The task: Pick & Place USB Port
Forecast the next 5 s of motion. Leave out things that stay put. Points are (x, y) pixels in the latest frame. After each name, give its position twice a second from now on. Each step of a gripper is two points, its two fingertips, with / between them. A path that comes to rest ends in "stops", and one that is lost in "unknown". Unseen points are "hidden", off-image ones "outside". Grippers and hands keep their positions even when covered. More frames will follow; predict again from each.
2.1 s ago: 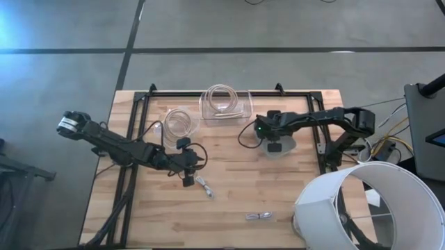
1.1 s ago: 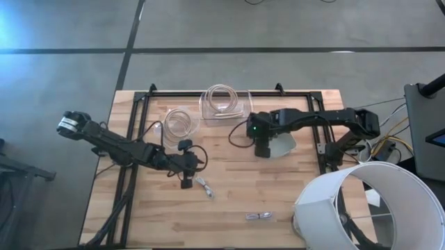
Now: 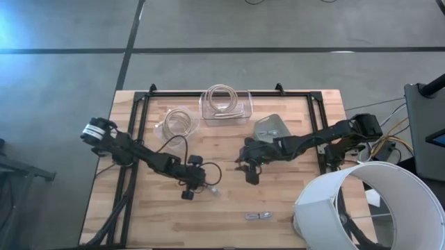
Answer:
bagged gray USB cable: (208, 186) (216, 172) (224, 158) (225, 158) (227, 160) (229, 161) (232, 162) (237, 162) (242, 161) hidden (273, 142)
robot's left gripper: (206, 181)/(205, 186) (213, 162)/(213, 164) (218, 158)/(219, 159) (218, 159)/(219, 161) (222, 161)/(222, 162) (224, 164)/(225, 165) (226, 163)/(226, 165) (226, 163)/(226, 165) (225, 162)/(226, 167) stops
robot's right gripper: (235, 168)/(235, 163) (234, 168)/(234, 163) (234, 165)/(234, 159) (231, 164)/(231, 159) (232, 164)/(232, 158) (232, 164)/(231, 159) (232, 162)/(232, 161) (233, 162)/(233, 162) (233, 162)/(233, 162) (252, 155)/(252, 155) (277, 138)/(277, 137)

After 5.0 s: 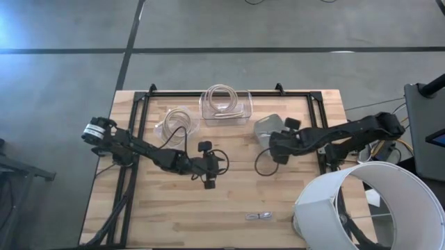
bagged gray USB cable: (259, 216) (259, 216) (259, 216) (259, 216) (259, 216) (259, 216) (259, 216) hidden hidden hidden (269, 152)
robot's right gripper: (277, 138)/(277, 137) (281, 140)/(282, 138) (278, 143)/(279, 139) (262, 146)/(263, 142) (257, 181)/(257, 177) (257, 205)/(256, 199) (262, 220)/(260, 214) (261, 216)/(259, 211) (265, 205)/(265, 205) (269, 158)/(269, 158) (275, 141)/(275, 141)

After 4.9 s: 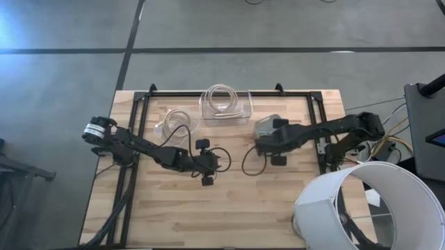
robot's left gripper: (220, 157)/(221, 164) (220, 157)/(221, 164) (220, 155)/(221, 163) (196, 134)/(199, 141) (184, 137)/(188, 144) (179, 139)/(181, 146) (175, 137)/(177, 145) (173, 137)/(175, 145) (173, 138)/(175, 146) (174, 139)/(176, 147) (175, 142)/(176, 150)
robot's right gripper: (276, 142)/(276, 141) (277, 142)/(277, 139) (265, 141)/(266, 137) (253, 137)/(253, 133) (258, 135)/(258, 133) (271, 137)/(271, 135) (278, 137)/(278, 135) (281, 138)/(282, 136) (282, 139)/(282, 137) (280, 141)/(280, 140) (279, 142)/(279, 140)

